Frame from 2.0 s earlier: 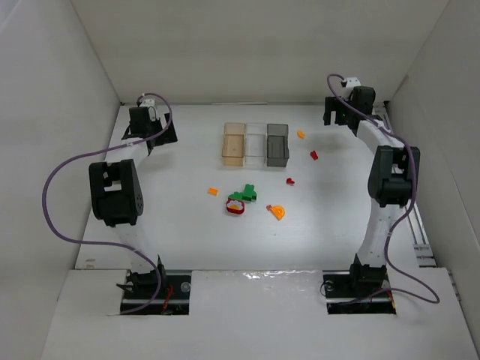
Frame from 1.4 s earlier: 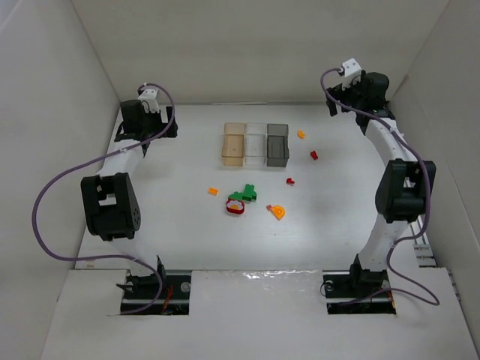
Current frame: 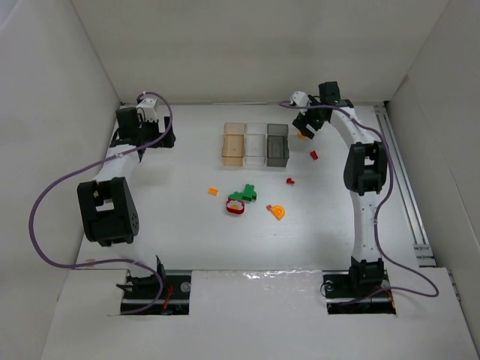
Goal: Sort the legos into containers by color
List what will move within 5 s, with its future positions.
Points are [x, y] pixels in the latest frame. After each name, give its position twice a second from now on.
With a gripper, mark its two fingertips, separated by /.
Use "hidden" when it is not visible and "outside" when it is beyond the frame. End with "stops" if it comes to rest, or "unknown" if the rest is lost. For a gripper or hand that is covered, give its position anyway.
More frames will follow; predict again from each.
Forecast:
small curved orange lego: [301, 134] [301, 134] [301, 136] [301, 139] [301, 137] [301, 137] [301, 137] [301, 137] [301, 137] [305, 137] [313, 139]
robot's left gripper: [151, 136]/[175, 138] [151, 136]/[176, 139] [150, 137]/[174, 139] [148, 137]/[173, 139] [149, 136]/[173, 139] [148, 136]/[172, 139] [147, 137]/[171, 139] [144, 135]/[169, 137] [141, 136]/[165, 138] [136, 135]/[161, 136] [135, 136]/[160, 136]
robot's right gripper: [302, 134]/[311, 118] [302, 132]/[311, 115] [301, 135]/[309, 118] [304, 141]/[312, 124] [309, 154]/[316, 141] [296, 138]/[306, 133] [299, 132]/[309, 130] [294, 134]/[304, 132] [299, 136]/[304, 135] [300, 134]/[301, 134] [307, 138]/[307, 138]

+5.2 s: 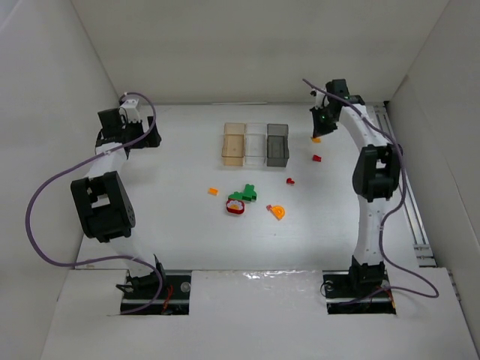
small curved orange lego: [316, 139] [299, 141] [278, 147] stops
flat orange lego: [213, 191] [213, 191] [213, 191] [213, 191] [213, 191] [213, 192] [214, 192] hidden hidden [279, 127] [277, 143]
robot's left gripper: [136, 138]/[160, 138] [139, 141]/[163, 141] [161, 141]/[182, 150] [184, 162]/[189, 181] [206, 164]/[204, 185] [214, 176]/[208, 193] [216, 183]/[211, 196] [217, 193]/[216, 196] [244, 108]/[245, 112] [279, 126]/[280, 130] [278, 135]/[280, 141]
robot's right gripper: [314, 136]/[314, 136] [282, 128]/[282, 128] [273, 139]/[281, 136] [290, 132]/[298, 127] [306, 140]/[315, 135] [310, 138]/[319, 133] [310, 138]/[319, 133] [312, 140]/[321, 135] [311, 157]/[321, 154] [313, 165]/[324, 159] [314, 167]/[324, 161]

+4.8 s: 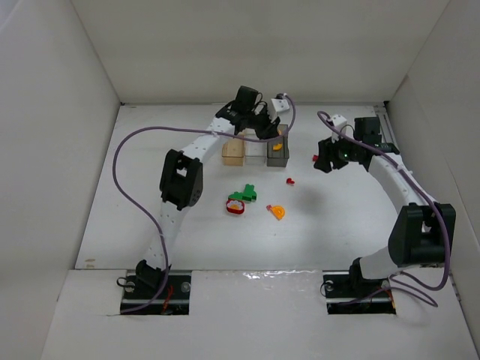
flat orange lego: [280, 132] [273, 157] hidden [273, 158] hidden hidden hidden [273, 158] stops
orange half-round lego: [277, 212] [277, 212] [277, 212] [277, 212] [277, 212] [274, 211] [269, 210] hidden hidden [287, 181] [276, 177]
tiny square red lego: [269, 207] [269, 207] [269, 207] [269, 207] [269, 207] [265, 208] [260, 208] [255, 209] hidden [255, 209] [255, 209]
robot's left gripper: [279, 133]/[280, 135] [276, 124]/[283, 136] [185, 71]/[203, 81] [181, 102]/[199, 111] [180, 102]/[198, 112] [179, 101]/[199, 112] [179, 101]/[198, 112] [179, 101]/[198, 112] [179, 102]/[199, 114] [181, 102]/[200, 115] [188, 105]/[206, 117]
robot's right gripper: [314, 165]/[325, 159] [303, 174]/[312, 166] [278, 202]/[284, 192] [271, 211]/[273, 206] [277, 214]/[280, 210] [276, 221]/[282, 213] [271, 216]/[276, 210] [266, 216]/[272, 208] [265, 212]/[268, 208] [274, 206]/[276, 203] [298, 178]/[298, 177]

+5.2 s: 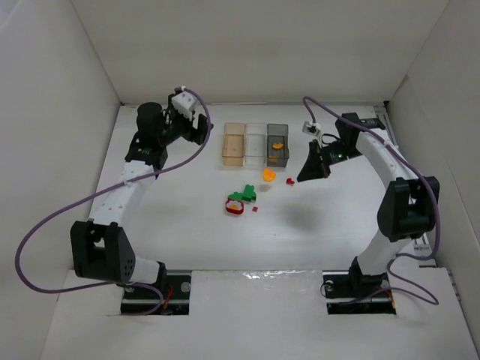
orange half-round lego: [269, 175] [283, 175] [285, 173] [283, 175] [285, 173] hidden hidden hidden [273, 141] stops
small irregular red lego: [290, 182] [307, 195] stops
robot's right gripper: [297, 180]/[297, 180] [293, 187]/[295, 182] [274, 179]/[286, 168] [273, 181]/[288, 170] [279, 181]/[293, 171] [282, 178]/[288, 173] [280, 148]/[287, 141] [273, 146]/[280, 142] [287, 137]/[299, 129] [323, 156]/[332, 147] [328, 159]/[333, 147]

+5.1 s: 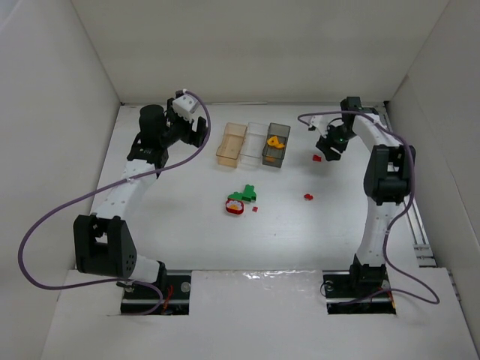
red lego brick: [317, 158] [316, 158] [314, 156] [287, 134] [260, 127] [251, 137] [250, 146] [251, 150] stops
robot's left gripper: [191, 116]/[209, 128] [191, 116]/[209, 128] [191, 117]/[209, 129] [187, 120]/[206, 131] [184, 127]/[202, 134] [189, 137]/[205, 140] [194, 135]/[210, 138] [205, 143]/[221, 144] [197, 143]/[213, 144] [213, 151]/[229, 154] [216, 116]/[232, 123]
robot's right gripper: [327, 160]/[331, 148] [318, 164]/[320, 156] [317, 161]/[318, 158] [301, 124]/[301, 121] [256, 135]/[257, 133] [250, 137]/[251, 135] [249, 144]/[255, 136] [279, 122]/[288, 113] [286, 147]/[294, 140] [305, 160]/[312, 152] [311, 182]/[316, 173]

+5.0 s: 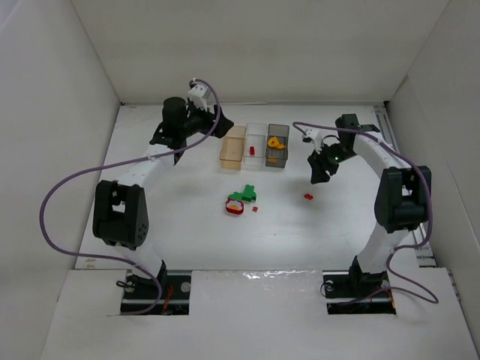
small irregular red lego: [308, 196] [308, 196] [308, 197] [306, 198] [304, 198] [303, 198] [298, 199] hidden hidden [302, 210] [302, 210]
robot's left gripper: [216, 116]/[232, 122] [197, 111]/[216, 117] [188, 115]/[208, 120] [187, 117]/[207, 122] [187, 117]/[207, 122] [187, 124]/[206, 129] [180, 123]/[200, 128] [180, 123]/[199, 128] [183, 125]/[202, 131] [188, 132]/[207, 141] [184, 135]/[204, 142]
robot's right gripper: [311, 182]/[316, 173] [312, 200]/[315, 191] [311, 204]/[314, 195] [310, 201]/[312, 196] [309, 200]/[309, 200] [307, 204]/[309, 196] [299, 206]/[302, 199] [295, 204]/[297, 199] [296, 201]/[297, 199] [287, 153]/[288, 150] [257, 143]/[258, 141]

